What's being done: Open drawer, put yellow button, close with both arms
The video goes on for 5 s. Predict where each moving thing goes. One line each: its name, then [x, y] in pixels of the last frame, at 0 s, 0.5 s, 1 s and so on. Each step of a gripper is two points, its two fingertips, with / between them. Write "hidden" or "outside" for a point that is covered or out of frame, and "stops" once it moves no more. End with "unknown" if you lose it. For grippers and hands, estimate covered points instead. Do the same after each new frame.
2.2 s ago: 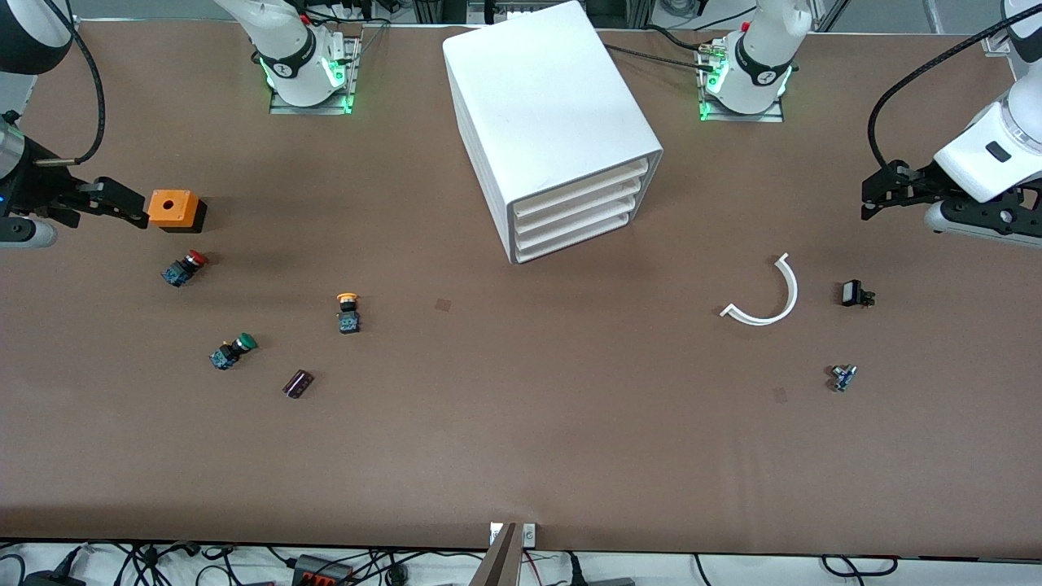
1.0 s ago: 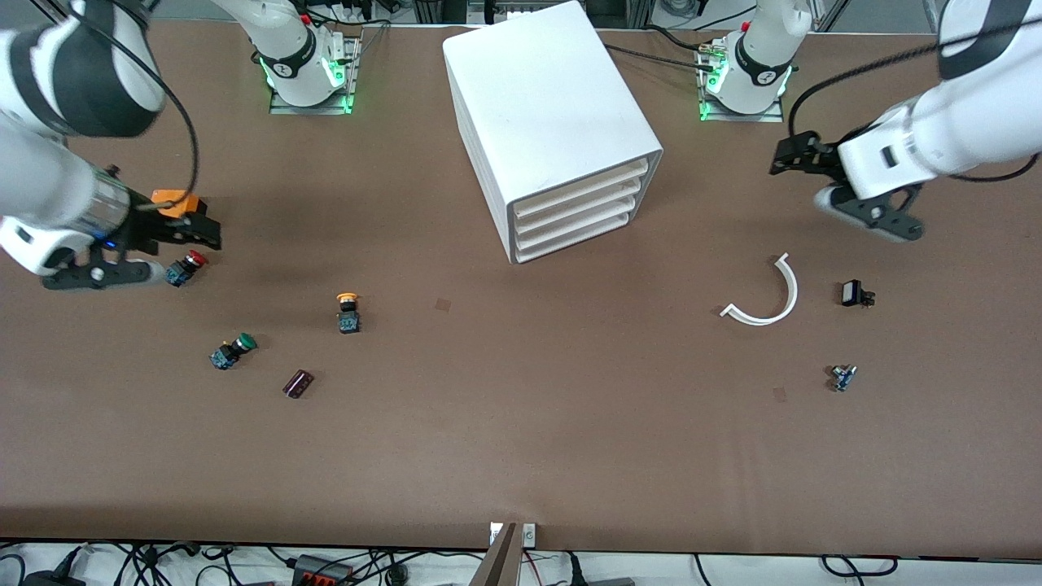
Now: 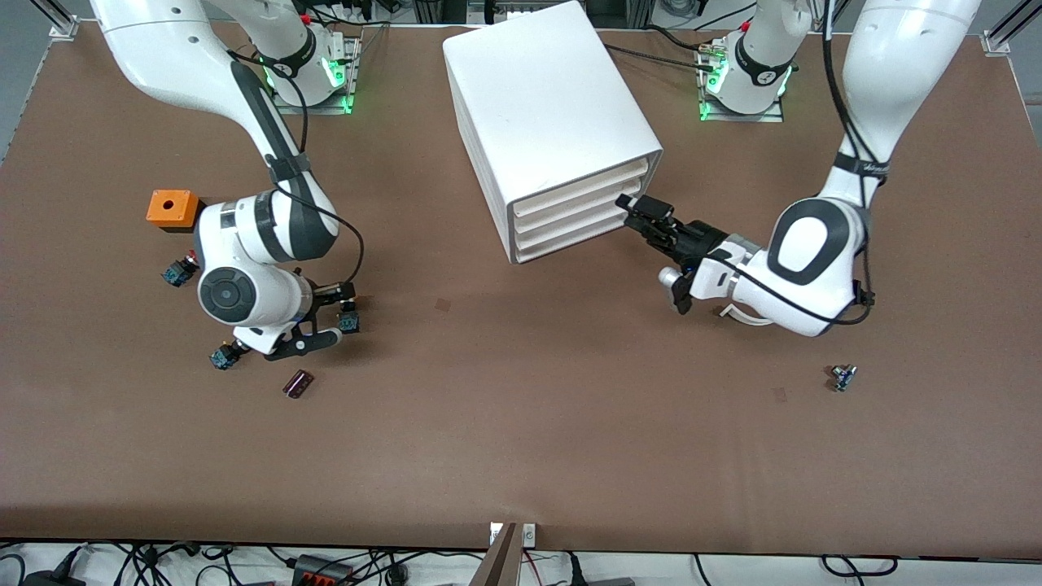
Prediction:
yellow push button: [348, 313] [348, 313] [348, 313] [348, 313] [341, 326] [363, 331] [428, 304] [525, 236] [570, 223] [586, 223] [591, 221]
white drawer: [550, 117] [550, 117] [550, 117] [555, 129] [571, 165] [580, 184] stops
robot's left gripper: [618, 199]/[627, 219] [603, 194]/[605, 206] [599, 176]/[599, 185] [599, 178]/[599, 181] [616, 216]/[616, 219] [625, 236]/[625, 245] [650, 238]/[660, 258] [694, 244]/[733, 262] [744, 271]/[793, 286] [750, 294]/[801, 300] [752, 295]/[804, 300]
robot's right gripper: [297, 306]/[341, 295] [316, 312]/[357, 301] [326, 311]/[357, 303] [335, 309]/[352, 304] [333, 326]/[348, 322] [331, 337]/[349, 331] [407, 295]/[426, 287] [513, 223]/[532, 216] [555, 214]/[573, 207] [570, 216]/[588, 209] [572, 219]/[588, 212]

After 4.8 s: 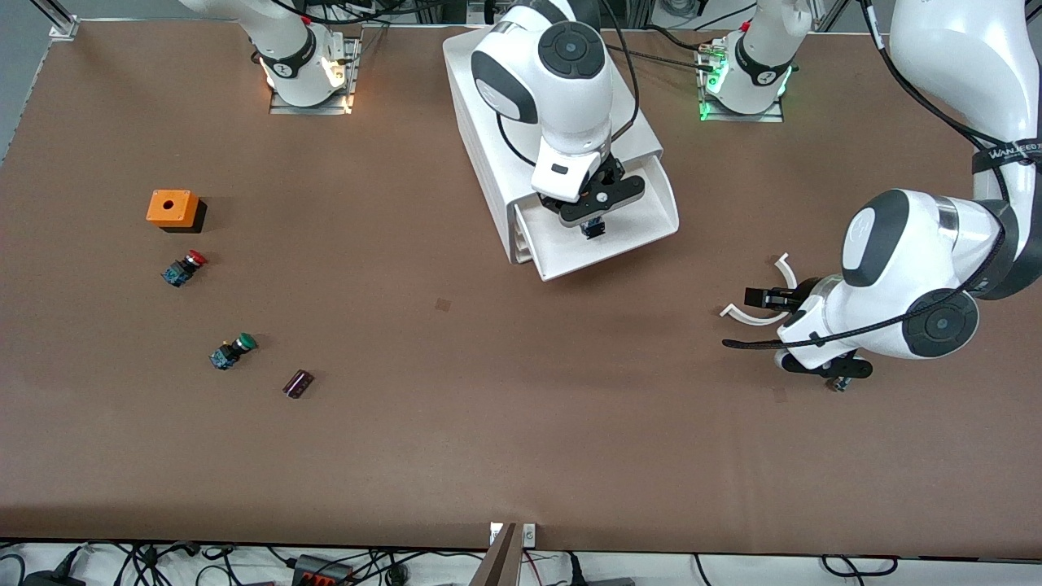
yellow push button: [591, 221] [591, 221] [588, 220] [588, 220] [588, 219] [585, 213] [573, 187] hidden hidden hidden hidden
white drawer: [581, 187] [581, 187] [581, 187] [581, 187] [581, 187] [578, 180] [563, 148] [553, 124] stops
robot's left gripper: [752, 295]/[804, 300] [752, 296]/[804, 300] [751, 297]/[802, 302] [701, 315]/[751, 313] [618, 296]/[664, 285] [586, 262]/[632, 253] [574, 232]/[619, 223] [564, 213]/[609, 206] [568, 220]/[613, 213] [636, 281]/[688, 278] [732, 283]/[791, 290]
robot's right gripper: [573, 216]/[590, 209] [573, 218]/[590, 211] [569, 215]/[613, 200] [480, 254]/[538, 246] [315, 321]/[374, 325] [230, 334]/[285, 348] [142, 303]/[198, 323] [54, 272]/[116, 286] [21, 254]/[85, 264] [45, 245]/[107, 253] [52, 238]/[114, 244]

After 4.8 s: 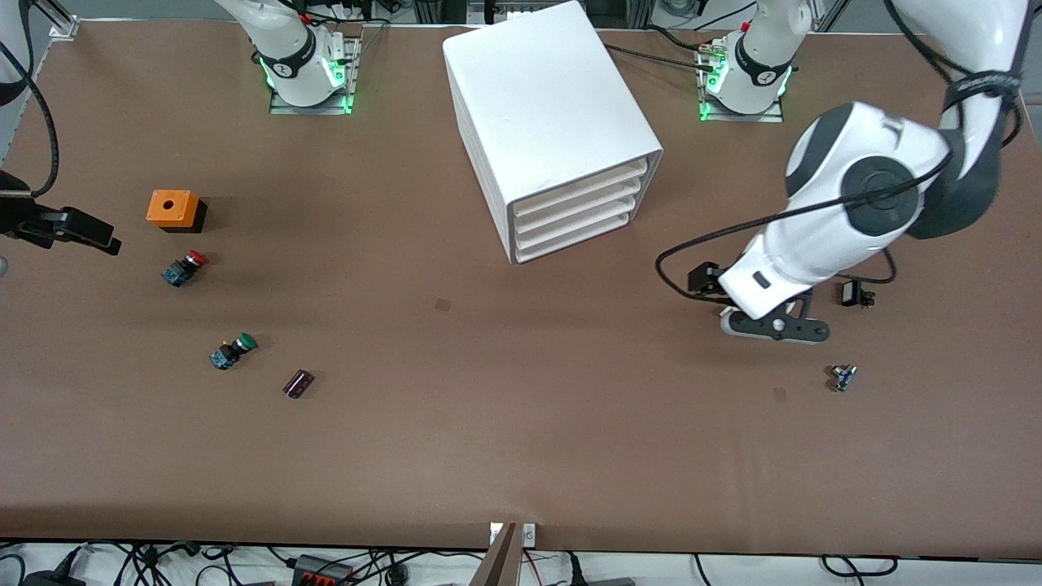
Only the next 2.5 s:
robot's left gripper: [699, 293]/[754, 300] [814, 245]/[880, 255] [846, 196]/[915, 203] stops

